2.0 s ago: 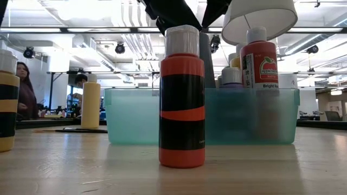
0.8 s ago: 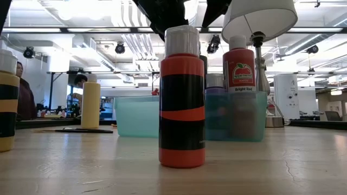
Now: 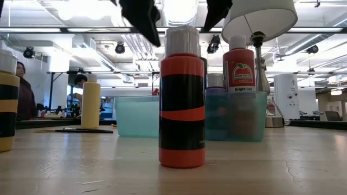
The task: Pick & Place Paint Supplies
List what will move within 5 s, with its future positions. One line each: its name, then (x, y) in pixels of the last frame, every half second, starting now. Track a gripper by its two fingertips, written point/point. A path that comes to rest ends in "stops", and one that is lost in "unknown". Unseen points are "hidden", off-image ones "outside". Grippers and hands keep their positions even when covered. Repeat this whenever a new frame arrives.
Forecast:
small purple paint bottle: (216, 106) (216, 106) (216, 106) (216, 106) (220, 105) stops
robot's left gripper: (156, 46)/(153, 44) (140, 80)/(139, 80) (141, 90)/(137, 89) (137, 105)/(132, 104) (130, 102)/(123, 99) (136, 93)/(127, 88) (156, 87)/(153, 87) (167, 79)/(165, 78) (171, 75)/(169, 74) (165, 96)/(163, 95) (173, 102)/(172, 102)

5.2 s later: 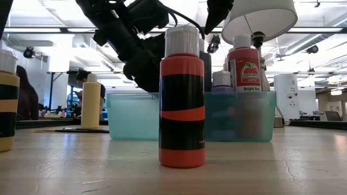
robot's left gripper: (174, 102)/(172, 102) (175, 101)/(173, 101) (173, 102)/(171, 103) (179, 98)/(177, 99) (159, 94)/(157, 94) (136, 44)/(133, 39) (111, 43)/(110, 41) (105, 51)/(103, 49) (101, 49)/(98, 46) stops
robot's right gripper: (204, 39)/(204, 40) (204, 39)/(204, 40) (204, 40)/(204, 40) (204, 39)/(204, 40) (204, 39)/(204, 40) (204, 39)/(204, 41) (203, 39)/(204, 41) (200, 30)/(200, 35) outside/(191, 4) outside outside/(201, 26)

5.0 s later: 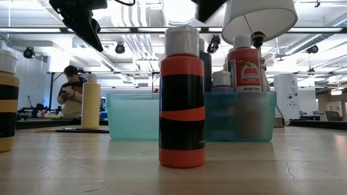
orange paint bottle with black tape: (182, 99) (182, 99) (182, 99) (182, 99) (182, 99) (191, 87) (213, 57) (235, 27) (255, 11) (263, 5) (254, 2)
robot's left gripper: (101, 49)/(99, 45) (101, 49)/(99, 45) (103, 48)/(100, 44) (105, 47)/(102, 43) (103, 48)/(99, 45) (99, 51)/(94, 48) (99, 58)/(94, 56) (114, 60)/(108, 55) (140, 49)/(126, 37) (178, 22)/(158, 8) outside
robot's right gripper: outside/(201, 26) (274, 25)/(250, 42) (260, 74)/(237, 96) (208, 96)/(203, 107) (175, 141)/(180, 142) (132, 136)/(149, 139) (147, 134)/(153, 136) (197, 65)/(195, 73) (244, 46)/(237, 54) (248, 46)/(241, 53) (234, 24)/(228, 33)

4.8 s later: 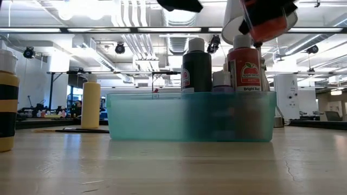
orange paint bottle with black tape: (259, 2) (248, 1) (241, 1) (239, 1) (237, 0) (234, 0) (233, 0) (213, 0) (173, 4) (157, 27) (157, 64)
robot's left gripper: (195, 8)/outside outside outside outside outside outside outside outside outside (158, 27)/(159, 23) (159, 51)/(159, 47)
robot's right gripper: (239, 31)/(233, 40) (226, 29)/(222, 35) (221, 32)/(218, 38) (220, 31)/(217, 37) (215, 28)/(212, 33) (212, 24)/(209, 30) (212, 24)/(209, 31) (216, 17)/(209, 31) outside/(237, 11) outside/(257, 16) (270, 10)/(266, 25)

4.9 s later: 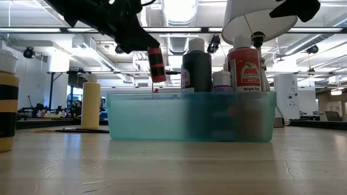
orange paint bottle with black tape: (156, 60) (164, 81) (170, 98) (174, 106) (176, 108) stops
robot's left gripper: (158, 48)/(157, 44) (167, 66)/(167, 64) (173, 86)/(173, 84) (177, 93)/(178, 91) (177, 95)/(178, 94) (178, 92)/(179, 90) (156, 43)/(154, 35) (103, 8)/outside (43, 15)/(31, 1) outside outside

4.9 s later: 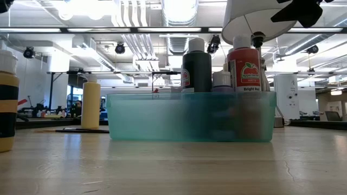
red paint bottle with black tape: hidden hidden hidden hidden hidden hidden hidden (15, 15) (65, 1) (106, 0) (106, 0)
robot's right gripper: (271, 12)/(266, 29) (270, 15)/(266, 33) (268, 15)/(264, 33) (265, 29)/(262, 41) (265, 29)/(262, 43) (264, 28)/(261, 43) (263, 30)/(261, 42) (262, 26)/(259, 37) outside/(245, 9) outside/(237, 14) outside/(239, 5)

